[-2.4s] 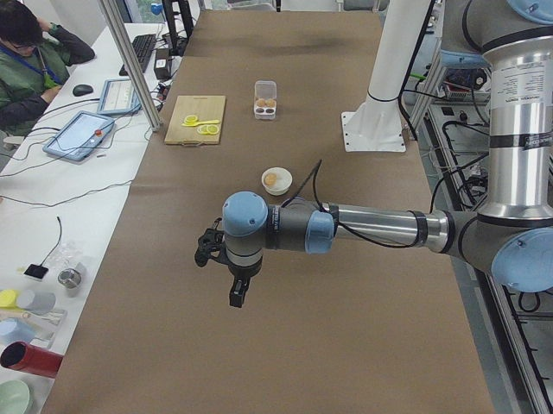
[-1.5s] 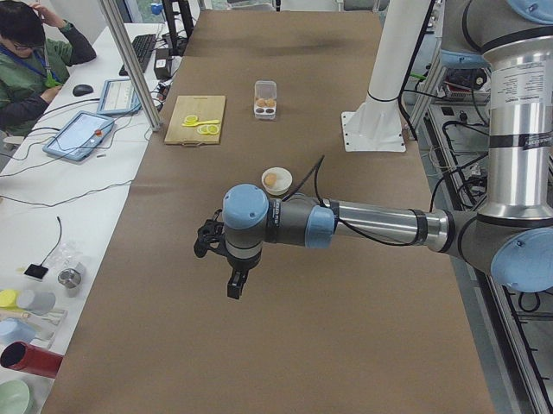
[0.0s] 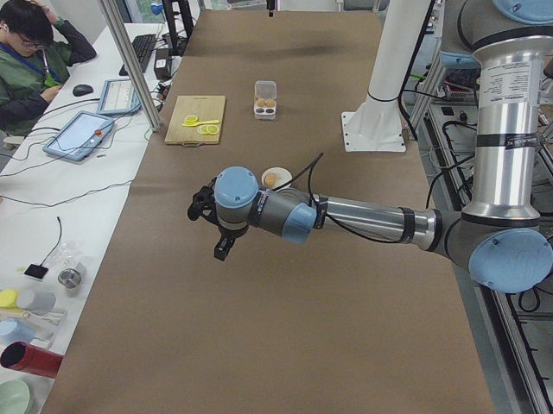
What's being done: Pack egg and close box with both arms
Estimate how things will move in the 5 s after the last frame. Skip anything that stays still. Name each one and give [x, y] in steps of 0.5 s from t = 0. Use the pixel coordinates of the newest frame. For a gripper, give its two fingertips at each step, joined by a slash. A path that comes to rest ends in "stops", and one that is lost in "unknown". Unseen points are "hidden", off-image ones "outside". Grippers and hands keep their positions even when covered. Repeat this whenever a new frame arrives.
robot's left gripper: [224, 256]/[239, 228] [227, 228]/[237, 202] [242, 197]/[242, 174] [263, 181]/[256, 162] [278, 179]/[269, 163] [283, 183]/[273, 169] [282, 185]/[274, 172] [282, 186]/[274, 174] [281, 185]/[273, 172] [280, 188]/[271, 176] [279, 189]/[271, 178]

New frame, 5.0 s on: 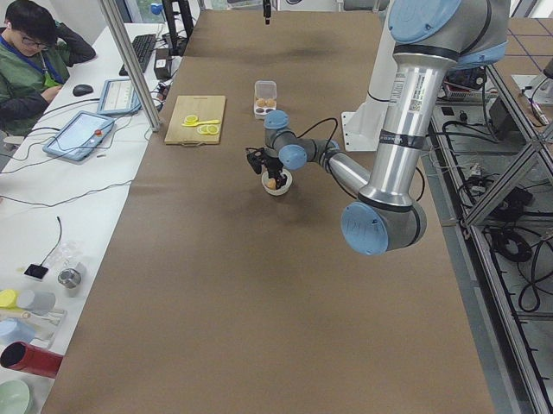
brown egg: [271, 183] [271, 183] [268, 176] [260, 154] [256, 135] [255, 118] [256, 106] [258, 98] [260, 98] [262, 100] [264, 103]
robot's left gripper: [279, 189]/[271, 178] [278, 188]/[272, 180] [277, 185]/[272, 177] [269, 165]/[267, 156] [258, 142]/[259, 132] [259, 126]/[260, 116] [261, 118]/[266, 110] [260, 104]/[265, 96] [262, 105]/[267, 98] stops

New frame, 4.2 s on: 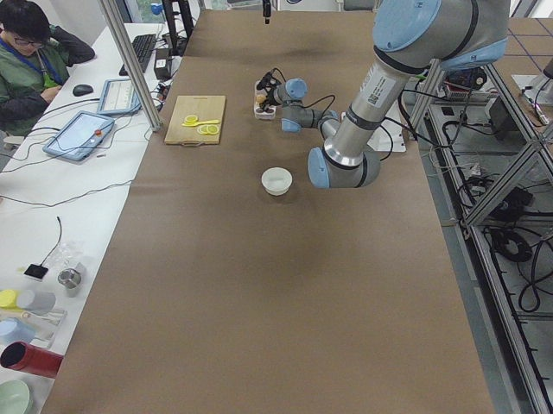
brown egg: [261, 98] [263, 101] [265, 104] [266, 107] stops
robot's left gripper: [263, 106]/[269, 99] [266, 107]/[271, 100] [266, 107]/[271, 100] [265, 109]/[273, 99] [264, 109]/[274, 97] [264, 106]/[272, 93] [267, 99]/[267, 98] [256, 103]/[256, 103] [232, 131]/[232, 122] [217, 196]/[222, 171] [216, 216]/[223, 190]
robot's right gripper: [268, 25]/[266, 18] [268, 25]/[266, 18] [268, 25]/[266, 18] [268, 25]/[266, 18] [268, 25]/[266, 18] [268, 25]/[266, 18] [268, 25]/[265, 19] [266, 32]/[265, 27] [265, 45]/[266, 40] [269, 71]/[270, 66] [275, 99]/[276, 98]

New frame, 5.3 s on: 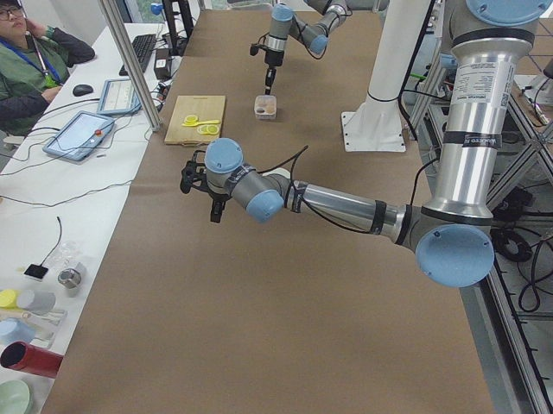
robot's left gripper: [217, 216]/[224, 190] [217, 229]/[223, 202] [218, 270]/[227, 243] [231, 295]/[241, 267] [233, 303]/[243, 274] [235, 294]/[242, 264] [232, 288]/[239, 258] [230, 280]/[238, 252] stops
robot's right gripper: [270, 98]/[270, 98] [253, 76]/[254, 75] [246, 51]/[248, 43] [252, 24]/[251, 14] [269, 11]/[267, 3] [272, 13]/[271, 6] stops

